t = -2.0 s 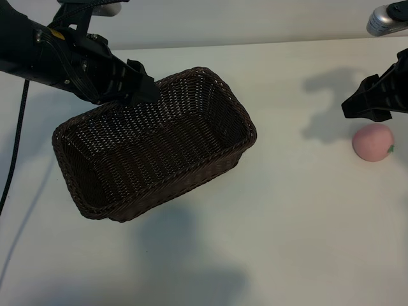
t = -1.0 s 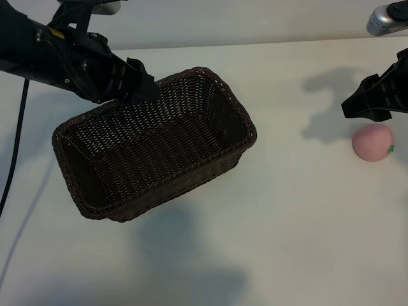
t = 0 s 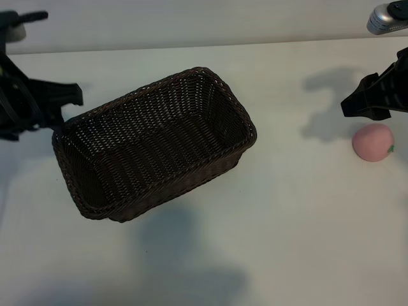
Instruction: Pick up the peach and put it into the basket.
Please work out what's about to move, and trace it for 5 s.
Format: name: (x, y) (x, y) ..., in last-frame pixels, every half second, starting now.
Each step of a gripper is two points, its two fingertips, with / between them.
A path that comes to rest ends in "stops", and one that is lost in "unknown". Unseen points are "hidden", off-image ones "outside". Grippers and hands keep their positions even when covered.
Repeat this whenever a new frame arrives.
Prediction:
dark brown wicker basket: (154, 144) (154, 144) (158, 149) (163, 155) (168, 161) (172, 156) (184, 141) (198, 121) (201, 114) (211, 116) (216, 121)
robot's left gripper: (20, 131)/(61, 125) (53, 171)/(88, 161) (70, 181)/(102, 169) (82, 186)/(112, 174) (88, 193)/(109, 184) (83, 172)/(103, 163) (99, 145)/(114, 135) (109, 122)/(123, 112) (124, 109)/(138, 99) (144, 118)/(156, 108) (149, 120)/(161, 111)

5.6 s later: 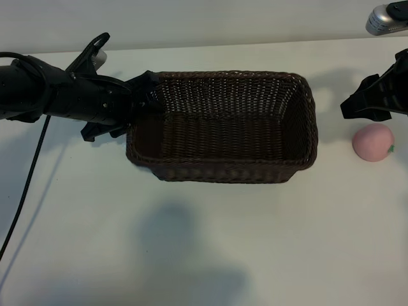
pink peach: (373, 142) (373, 142) (373, 142) (373, 142) (373, 142) (373, 142) (373, 142) (373, 142) (373, 142) (373, 142) (376, 131)
robot's left gripper: (147, 122)/(165, 108) (143, 122)/(166, 107) (124, 107)/(150, 95) (16, 103)/(51, 99) outside outside outside outside outside outside outside
robot's right gripper: (333, 118)/(357, 111) (333, 119)/(357, 112) (333, 121)/(357, 114) (333, 122)/(357, 115) (333, 122)/(357, 115) (333, 123)/(357, 116) (331, 123)/(354, 116) (331, 123)/(354, 116) (331, 119)/(354, 113) (361, 129)/(390, 124) (351, 141)/(379, 136)

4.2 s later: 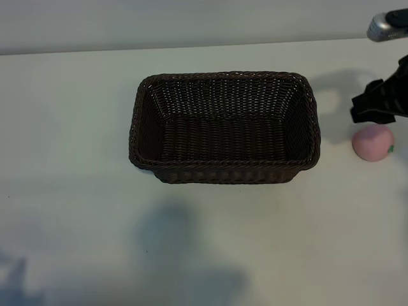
pink peach: (373, 142) (373, 141) (379, 122) (386, 103) (392, 84) (318, 88) (267, 108) (261, 135) (251, 142) stops
robot's right gripper: (345, 123)/(370, 117) (357, 137)/(387, 132) (347, 149)/(374, 144) (364, 140)/(366, 140) (382, 80)/(384, 79) (305, 88)/(307, 87) (249, 110)/(251, 109) (244, 144)/(255, 140) (219, 112)/(250, 102) (316, 56)/(350, 49) (406, 50)/outside

